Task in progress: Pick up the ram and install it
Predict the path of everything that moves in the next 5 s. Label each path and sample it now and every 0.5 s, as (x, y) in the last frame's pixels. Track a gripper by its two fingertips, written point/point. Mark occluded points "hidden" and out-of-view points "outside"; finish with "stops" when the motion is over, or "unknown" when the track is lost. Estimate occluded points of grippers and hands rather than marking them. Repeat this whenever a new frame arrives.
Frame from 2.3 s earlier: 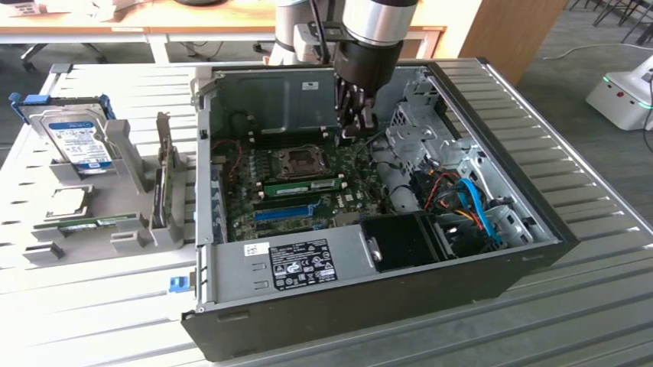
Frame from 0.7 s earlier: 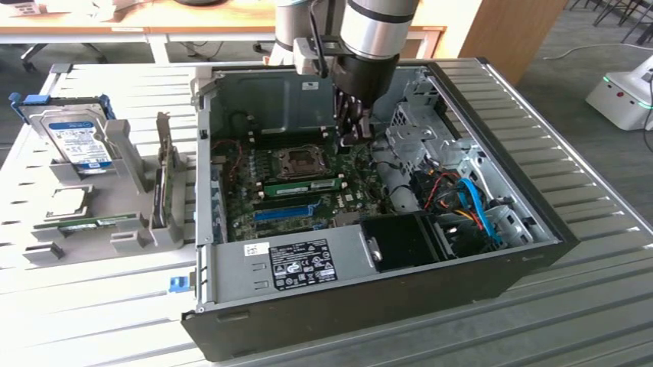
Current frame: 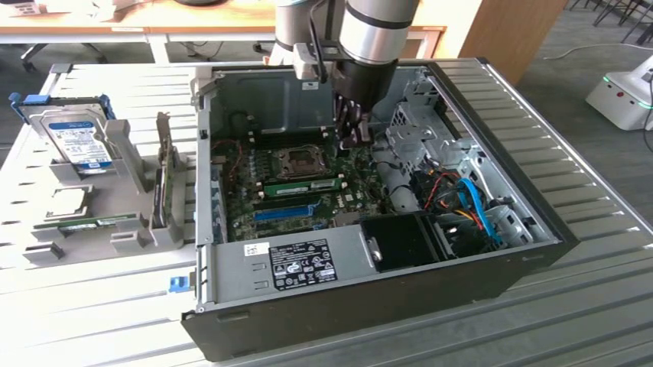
robot gripper: (346, 150)/(360, 147) (345, 153)/(359, 150) (345, 155)/(359, 152) (345, 158)/(358, 154) (344, 161)/(356, 156) (343, 163)/(355, 159) (343, 166)/(354, 162) (342, 169)/(353, 164) (342, 171)/(352, 166) stops

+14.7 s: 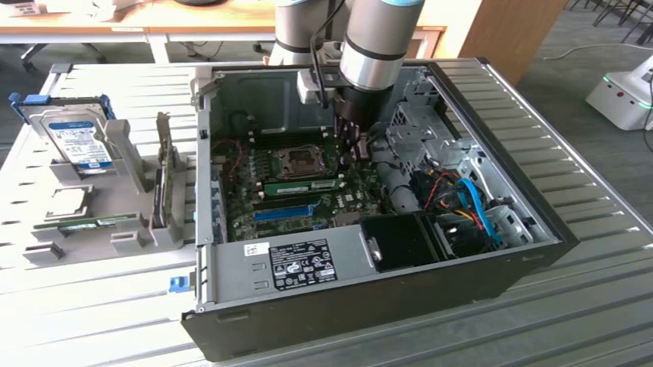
robot gripper: (346, 165)/(356, 160) (340, 166)/(350, 160) (333, 166)/(342, 161) (326, 167)/(334, 162) (317, 168)/(325, 163) (309, 169)/(317, 164) (301, 170)/(310, 165) (296, 171)/(304, 166) stops

